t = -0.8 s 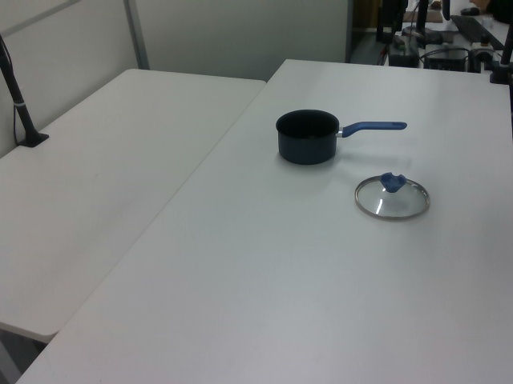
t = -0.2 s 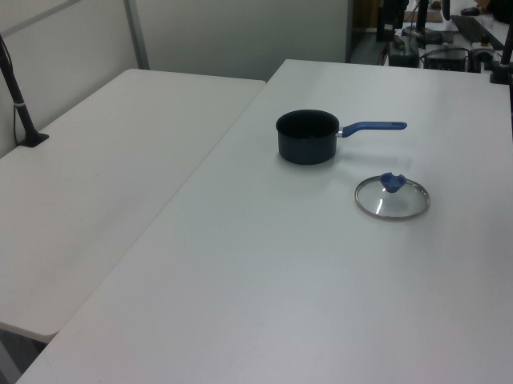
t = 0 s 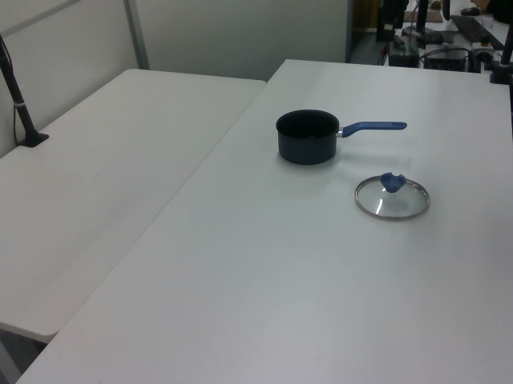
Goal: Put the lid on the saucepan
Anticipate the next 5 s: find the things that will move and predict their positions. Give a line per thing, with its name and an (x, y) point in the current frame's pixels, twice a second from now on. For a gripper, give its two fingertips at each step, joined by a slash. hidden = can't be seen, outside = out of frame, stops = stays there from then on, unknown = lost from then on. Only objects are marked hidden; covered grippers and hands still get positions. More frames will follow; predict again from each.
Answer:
glass lid with blue knob: (392, 196) (392, 196) (392, 196) (392, 196) (392, 196) (392, 196) (391, 197) (391, 197) (391, 197) (392, 196) (387, 184)
gripper: (397, 29)/(388, 41) (397, 29)/(389, 41) (406, 35)/(405, 48) (424, 70)/(429, 87) (410, 130)/(409, 151) (395, 165)/(391, 187) (390, 177)/(387, 197) (394, 169)/(390, 190) (400, 161)/(396, 184) (399, 174)/(394, 192) (395, 174)/(391, 188)

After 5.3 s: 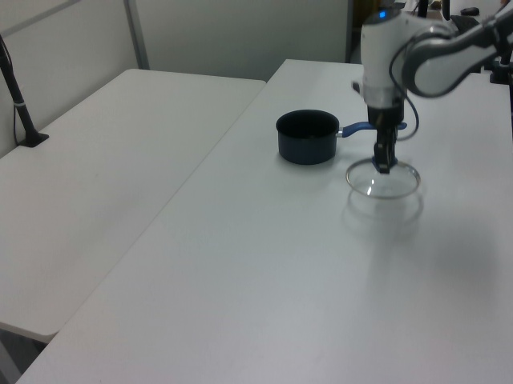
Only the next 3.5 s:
glass lid with blue knob: (383, 177) (356, 113) (326, 109) (311, 114) (307, 122) stops
gripper: (390, 159)/(385, 173) (367, 96)/(359, 108) (335, 93)/(325, 102) (320, 106)/(309, 115) (315, 108)/(303, 118) (320, 98)/(300, 112) (365, 44)/(340, 58) (404, 39)/(382, 53)

